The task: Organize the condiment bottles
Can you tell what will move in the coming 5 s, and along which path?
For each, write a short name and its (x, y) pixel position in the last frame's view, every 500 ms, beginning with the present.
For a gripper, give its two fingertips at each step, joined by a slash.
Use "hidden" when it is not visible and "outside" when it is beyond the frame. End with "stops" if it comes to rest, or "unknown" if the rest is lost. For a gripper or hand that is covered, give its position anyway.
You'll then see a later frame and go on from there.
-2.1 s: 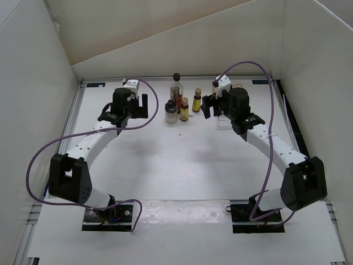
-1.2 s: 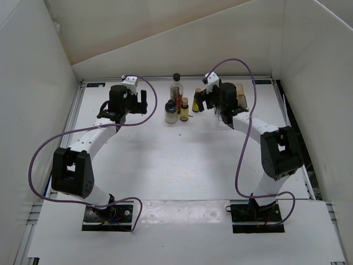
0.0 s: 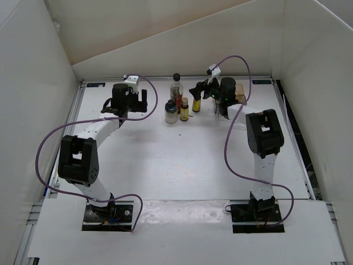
small yellow-label bottle: (197, 100) (197, 101) (196, 101) (199, 97) (210, 69) (221, 64) (226, 80) (226, 83) (225, 84) (223, 87) (223, 87)
robot's right gripper: (189, 90)/(200, 83) (187, 95)/(197, 89) (192, 93)/(195, 91) (194, 93)/(197, 90) (204, 50)/(209, 47) (219, 66)/(223, 64) (222, 72)/(226, 70) (222, 75)/(227, 74) (222, 76)/(226, 74) (220, 79)/(225, 77) (217, 78)/(225, 76)

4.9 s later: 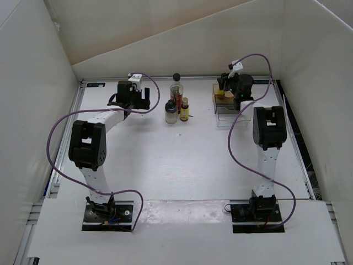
small yellow-label bottle: (184, 110) (184, 110) (184, 110) (184, 110) (184, 110) (184, 110) (184, 110) (184, 110) (184, 110) (185, 111) (191, 107)
robot's left gripper: (134, 101)/(149, 103) (134, 101)/(149, 103) (134, 103)/(149, 105) (132, 102)/(147, 104) (130, 105)/(145, 106) (129, 105)/(144, 106) (127, 104)/(142, 105) stops
robot's right gripper: (218, 79)/(224, 76) (214, 83)/(226, 79) (218, 72)/(232, 67) (200, 80)/(213, 73) (187, 106)/(198, 97) (182, 109)/(192, 101) (180, 102)/(190, 94) (178, 103)/(187, 96) (179, 104)/(185, 99) (180, 103)/(183, 100) (185, 102)/(188, 99)

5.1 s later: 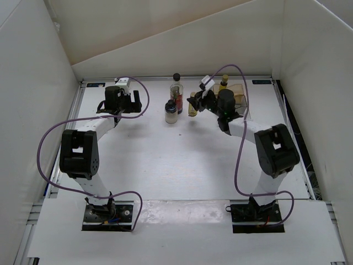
small yellow-label bottle: (193, 105) (223, 90) (241, 88) (239, 83) (238, 76) (236, 82) (235, 88) stops
robot's left gripper: (125, 104)/(141, 105) (126, 103)/(141, 103) (127, 102)/(142, 102) (129, 101)/(144, 101) (130, 101)/(144, 102) (130, 100)/(145, 101) (131, 101)/(146, 102) (131, 101)/(146, 102) (133, 101)/(147, 102) stops
robot's right gripper: (188, 98)/(191, 95) (218, 84)/(223, 81) (236, 79)/(242, 77) (236, 73)/(241, 72) (237, 64)/(242, 63) (235, 70)/(240, 69) (233, 80)/(238, 79) (232, 80)/(237, 79) (232, 79)/(237, 78) (233, 78)/(238, 76) (229, 83)/(240, 81)

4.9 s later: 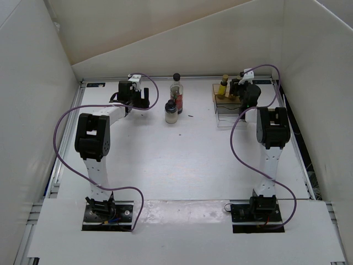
tall red-label glass bottle: (176, 94) (176, 94) (176, 94) (176, 94) (176, 94) (176, 94) (176, 94) (176, 94) (176, 95) (176, 96) (183, 98)
robot's left gripper: (134, 102)/(149, 103) (134, 102)/(149, 103) (134, 104)/(149, 105) (132, 104)/(147, 105) (130, 100)/(146, 101) (127, 100)/(142, 101) (124, 100)/(140, 100) stops
robot's right gripper: (230, 82)/(239, 80) (228, 84)/(240, 82) (230, 79)/(243, 76) (210, 74)/(223, 68) (184, 90)/(195, 81) (177, 84)/(186, 76) (170, 83)/(178, 75) (166, 84)/(173, 76) (167, 82)/(170, 78) (167, 83)/(170, 79) (177, 85)/(180, 81)

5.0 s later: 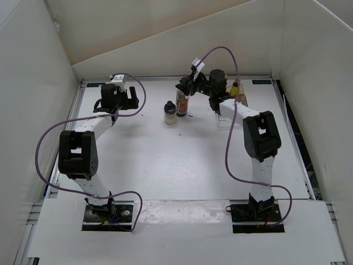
tall red-label glass bottle: (183, 98) (202, 94) (222, 89) (234, 92) (238, 96) (237, 87) (234, 87) (233, 92) stops
robot's left gripper: (122, 100)/(138, 100) (127, 101)/(142, 101) (131, 99)/(147, 100) (134, 100)/(149, 102) stops
robot's right gripper: (176, 85)/(179, 81) (195, 80)/(199, 76) (216, 72)/(221, 68) (229, 75)/(235, 72) (234, 77)/(240, 74) (234, 67)/(239, 65) (231, 67)/(237, 65) (230, 75)/(235, 73) (229, 77)/(235, 75) (229, 76)/(235, 74) (228, 76)/(240, 72)

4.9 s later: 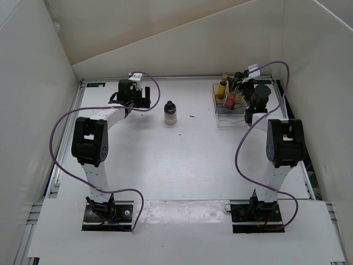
black-capped shaker jar: (170, 113) (170, 113) (170, 113) (170, 113) (170, 113) (170, 113) (171, 114) (185, 113) (204, 113) (225, 112) (233, 108)
robot's left gripper: (135, 100)/(150, 102) (135, 100)/(150, 102) (133, 101)/(148, 103) (130, 103)/(146, 105) (125, 103)/(141, 104) (124, 103)/(139, 103) (122, 103)/(137, 103) (123, 103)/(138, 103) (128, 103)/(143, 104) (130, 99)/(145, 101) (131, 99)/(146, 100)
robot's right gripper: (228, 76)/(239, 72) (230, 73)/(245, 69) (198, 93)/(211, 83) (171, 118)/(180, 109) (163, 107)/(171, 98) (160, 107)/(167, 100) (164, 104)/(166, 101) (177, 107)/(180, 104) (198, 102)/(202, 99) (224, 100)/(228, 98) (232, 95)/(237, 94)

